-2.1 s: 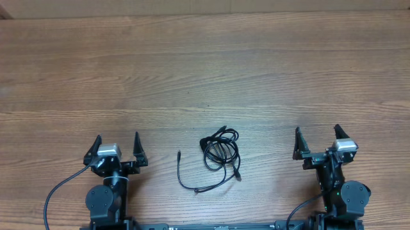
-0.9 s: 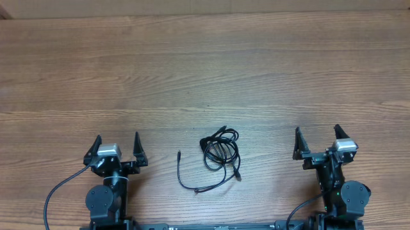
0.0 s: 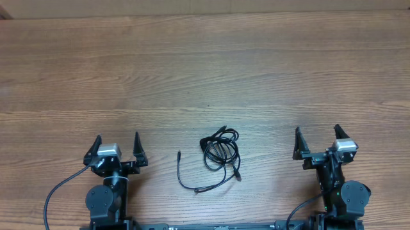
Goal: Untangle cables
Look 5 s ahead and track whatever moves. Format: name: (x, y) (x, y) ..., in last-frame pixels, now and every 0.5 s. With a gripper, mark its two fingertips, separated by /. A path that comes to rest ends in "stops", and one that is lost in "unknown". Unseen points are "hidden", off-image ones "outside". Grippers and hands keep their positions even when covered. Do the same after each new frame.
robot's left gripper: (101, 138)/(136, 134) (101, 137)/(136, 134) (105, 139)/(140, 137) (106, 133)/(140, 131) (112, 126)/(144, 123) (122, 125)/(152, 124) (141, 121)/(170, 127) (145, 120)/(173, 127) (150, 121)/(178, 127) (156, 122)/(183, 129) (157, 122)/(183, 129)

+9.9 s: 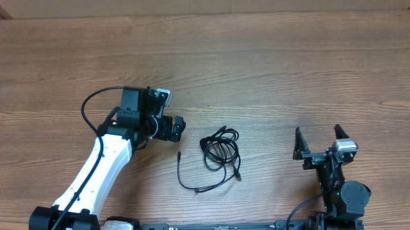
tangled black cables: (218, 152) (218, 152) (218, 152) (218, 152) (217, 148) (219, 147) (221, 147) stops
robot's left gripper: (157, 120)/(184, 125) (169, 122)/(193, 136) (199, 119)/(216, 143) (201, 124)/(216, 143) (206, 128)/(212, 136) (209, 131)/(209, 132) (206, 124)/(217, 139) (203, 121)/(219, 143) (202, 123)/(213, 137) (205, 124)/(215, 137) (206, 124)/(214, 132)

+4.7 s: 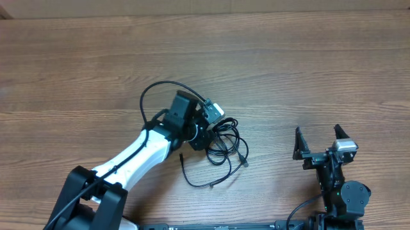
tangled black cables: (222, 146) (224, 144) (225, 141) (227, 140) (226, 135) (224, 124) (224, 114) (230, 104) (240, 99) (244, 101) (248, 103)
robot's left gripper: (205, 123)/(216, 136) (207, 125)/(212, 131) (209, 126)/(210, 127) (209, 127)/(209, 128) (215, 130)/(215, 130) (203, 123)/(203, 123) (204, 117)/(204, 117) (214, 111)/(214, 111) (222, 102)/(222, 102) (225, 100)/(225, 100) (234, 107)/(234, 107)
robot's right gripper: (299, 129)/(334, 126) (299, 129)/(334, 126) (299, 129)/(334, 126) (299, 129)/(334, 126) (299, 129)/(334, 126) (296, 130)/(331, 125) (277, 144)/(296, 132) (272, 134)/(284, 126) (248, 127)/(249, 119) (235, 122)/(244, 126) (242, 117)/(253, 124)

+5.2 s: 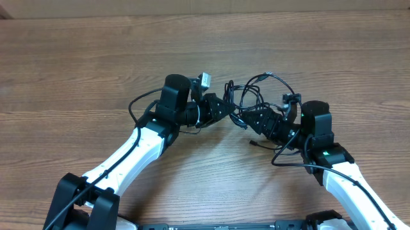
tangled black cables: (250, 103) (243, 101) (241, 95) (240, 91) (241, 93) (249, 90) (251, 90) (243, 94) (248, 94) (247, 96) (246, 98)
robot's left gripper: (234, 108)/(234, 108) (232, 106)/(232, 106) (228, 95)/(228, 95) (228, 95)/(228, 95) (228, 95)/(228, 95) (240, 94)/(240, 94) (243, 93)/(243, 93) (234, 98)/(235, 98) (246, 94)/(246, 94) (246, 94)/(246, 94) (230, 97)/(230, 97)

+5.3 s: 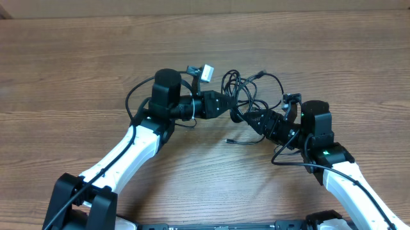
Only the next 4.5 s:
tangled black cables: (245, 99) (247, 97) (247, 96) (246, 87) (240, 85) (233, 87) (233, 99) (236, 114) (231, 112) (227, 111)
robot's left gripper: (237, 102)/(237, 102) (243, 98)/(243, 98) (245, 92)/(245, 92) (241, 77)/(241, 77) (245, 83)/(245, 83) (226, 86)/(226, 86) (231, 105)/(231, 105) (233, 116)/(233, 116) (226, 106)/(226, 106) (227, 112)/(227, 112)
robot's right gripper: (245, 117)/(254, 123) (245, 116)/(254, 122) (245, 116)/(255, 122) (245, 117)/(255, 124) (245, 118)/(255, 124) (238, 122)/(249, 122) (235, 127)/(243, 123) (234, 124)/(244, 118) stops

